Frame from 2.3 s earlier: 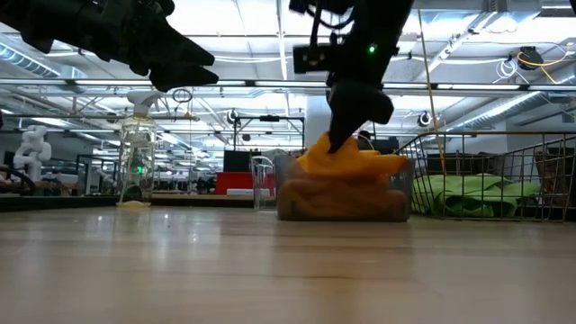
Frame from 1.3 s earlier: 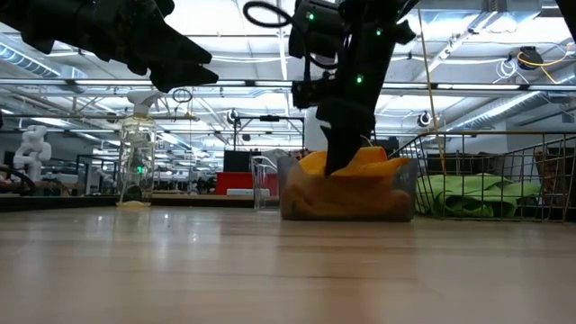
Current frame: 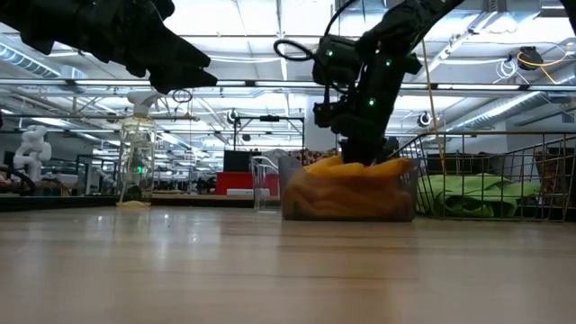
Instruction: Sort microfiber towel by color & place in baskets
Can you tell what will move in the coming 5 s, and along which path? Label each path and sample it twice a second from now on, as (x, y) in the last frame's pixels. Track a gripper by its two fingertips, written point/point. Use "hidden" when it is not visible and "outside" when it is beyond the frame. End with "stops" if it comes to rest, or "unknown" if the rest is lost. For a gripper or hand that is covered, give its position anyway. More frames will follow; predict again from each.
orange microfiber towel: (354, 174) (350, 173) (345, 168) stops
translucent gray plastic bin: (349, 189) (344, 189) (340, 189) stops
robot's left gripper: (216, 80)/(209, 62) (216, 81)/(209, 61) (216, 81)/(209, 62) (217, 78)/(210, 59) (221, 61)/(215, 49) (225, 73)/(224, 72) (218, 106)/(218, 106) (201, 122)/(201, 122) (199, 123)/(199, 123) (194, 124)/(194, 124) (184, 113)/(184, 113)
robot's right gripper: (344, 192)/(344, 192) (336, 190)/(336, 190) (343, 155)/(347, 153) (358, 87)/(356, 93) (395, 62)/(391, 64) (407, 78)/(407, 79) (413, 92)/(413, 92) (426, 111)/(426, 111) (435, 115)/(435, 115) (442, 109)/(442, 109) (447, 107)/(447, 107)

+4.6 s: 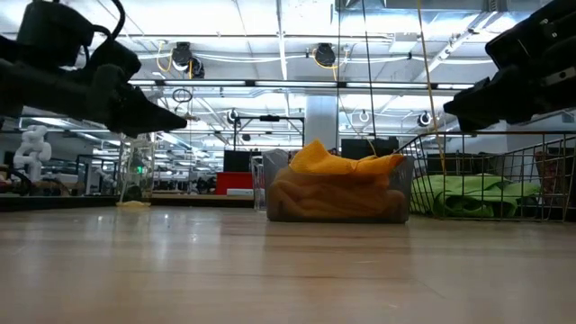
robot's left gripper: (186, 124)/(186, 124) (183, 113)/(183, 113) (180, 109)/(180, 109) (177, 110)/(177, 109) (176, 107)/(176, 107) (171, 104)/(171, 104) (168, 105)/(168, 105) (161, 93)/(161, 93) (151, 89)/(151, 89) (146, 83)/(146, 83) (146, 83)/(146, 83)
robot's right gripper: (444, 108)/(444, 108) (448, 107)/(448, 107) (454, 108)/(454, 108) (463, 106)/(463, 106) (467, 88)/(467, 88) (466, 80)/(466, 80) (471, 75)/(471, 75) stops

